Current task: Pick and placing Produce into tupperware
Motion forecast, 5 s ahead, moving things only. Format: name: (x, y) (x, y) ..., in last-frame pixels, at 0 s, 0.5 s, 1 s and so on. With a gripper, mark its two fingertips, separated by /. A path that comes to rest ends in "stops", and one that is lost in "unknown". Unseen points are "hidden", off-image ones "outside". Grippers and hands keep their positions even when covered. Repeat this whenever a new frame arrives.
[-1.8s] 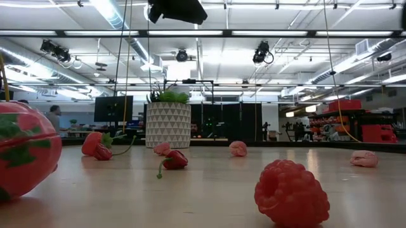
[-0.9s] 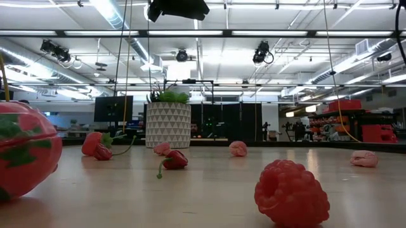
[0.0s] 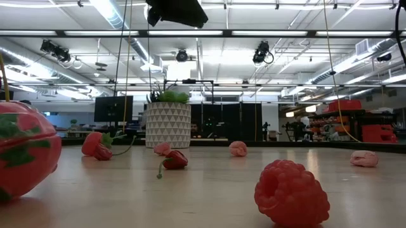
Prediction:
red strawberry with green leaves: (95, 144) (95, 144) (95, 144) (95, 144) (95, 144) (95, 144) (87, 144) (75, 144) stops
robot's left gripper: (202, 25)/(206, 20) (202, 27)/(207, 22) (158, 34)/(161, 30) (124, 104)/(125, 104) (125, 113)/(125, 114) (127, 115)/(129, 115) (120, 143)/(122, 148) (121, 145)/(122, 149) (138, 133)/(139, 137) (113, 128)/(117, 132) (101, 129)/(105, 133)
robot's right gripper: outside outside (344, 56)/(324, 76) (298, 51)/(296, 72) (287, 61)/(289, 79) (287, 61)/(289, 78) (289, 64)/(290, 79) stops

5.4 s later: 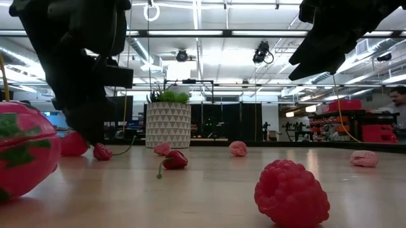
red strawberry with green leaves: (74, 144) (75, 144) (194, 42) (326, 1) hidden hidden hidden hidden hidden hidden hidden
robot's left gripper: (97, 142)/(101, 148) (103, 147)/(103, 148) (205, 54)/(205, 54) outside outside outside outside outside outside outside outside
robot's right gripper: (290, 65)/(290, 79) (290, 65)/(290, 80) (355, 66)/(340, 88) (360, 62)/(358, 78) (346, 60)/(344, 72) (359, 60)/(352, 75) (359, 60)/(352, 75) (357, 58)/(350, 74) (355, 45)/(342, 62) (346, 26)/(336, 51) (301, 52)/(296, 63)

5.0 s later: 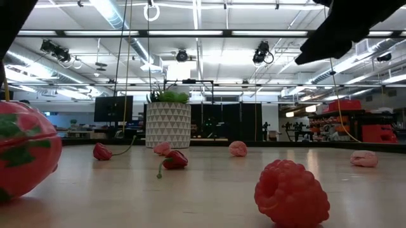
red strawberry with green leaves: hidden hidden (309, 0) hidden hidden (173, 4) (240, 2) (266, 2) (269, 4) (268, 6) (268, 8)
robot's left gripper: outside outside outside outside outside (189, 5)/(189, 5) (247, 0)/(247, 0) outside stops
robot's right gripper: (301, 52)/(296, 63) (361, 5)/(344, 31) (385, 17)/(366, 44) (386, 32)/(369, 56) (379, 31)/(364, 55) (353, 35)/(342, 56) (307, 9)/(294, 28) outside/(270, 13) outside/(259, 9) (253, 3)/(247, 22) (255, 0)/(250, 17)

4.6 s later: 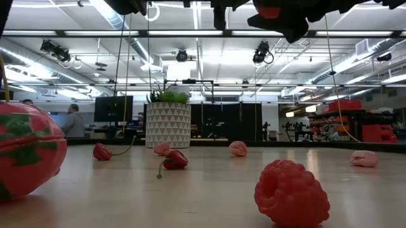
red strawberry with green leaves: (268, 6) (268, 8) (268, 8) (268, 8) (268, 9) (268, 9) (273, 15) (285, 31) hidden hidden hidden
robot's right gripper: (253, 3)/(247, 22) (257, 10)/(252, 24) (257, 16)/(254, 25) (260, 6)/(253, 24) outside/(251, 18) (257, 2)/(252, 16) (258, 7)/(253, 21) (322, 3)/(312, 25) outside outside outside

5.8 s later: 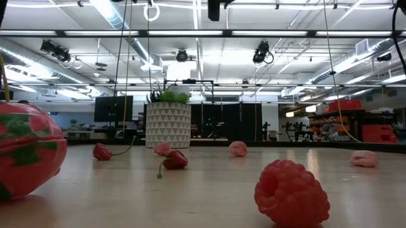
oblong wrinkled pink fruit: (364, 158) (364, 158) (364, 158) (365, 153) (377, 129) hidden hidden hidden hidden hidden hidden
robot's left gripper: outside outside outside outside outside outside outside outside (241, 1)/outside stops
robot's right gripper: outside (401, 69)/(369, 84) (356, 141)/(344, 141) (366, 169)/(353, 164) (379, 128)/(372, 131) outside outside outside (332, 47)/(317, 61) (246, 113)/(249, 116) (233, 140)/(241, 142)

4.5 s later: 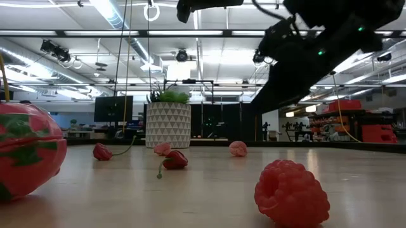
round wrinkled pink fruit: (238, 149) (238, 149) (238, 149) (255, 134) (299, 96) (325, 73) hidden hidden hidden hidden hidden
robot's left gripper: (241, 0)/outside (241, 0)/outside outside outside (241, 1)/outside (241, 1)/outside (241, 1)/outside (241, 1)/outside (241, 1)/outside (241, 1)/outside outside
robot's right gripper: (246, 113)/(249, 116) (233, 140)/(241, 142) (235, 153)/(241, 154) (237, 153)/(239, 153) (242, 116)/(243, 119) outside outside outside outside outside (250, 67)/(247, 75)

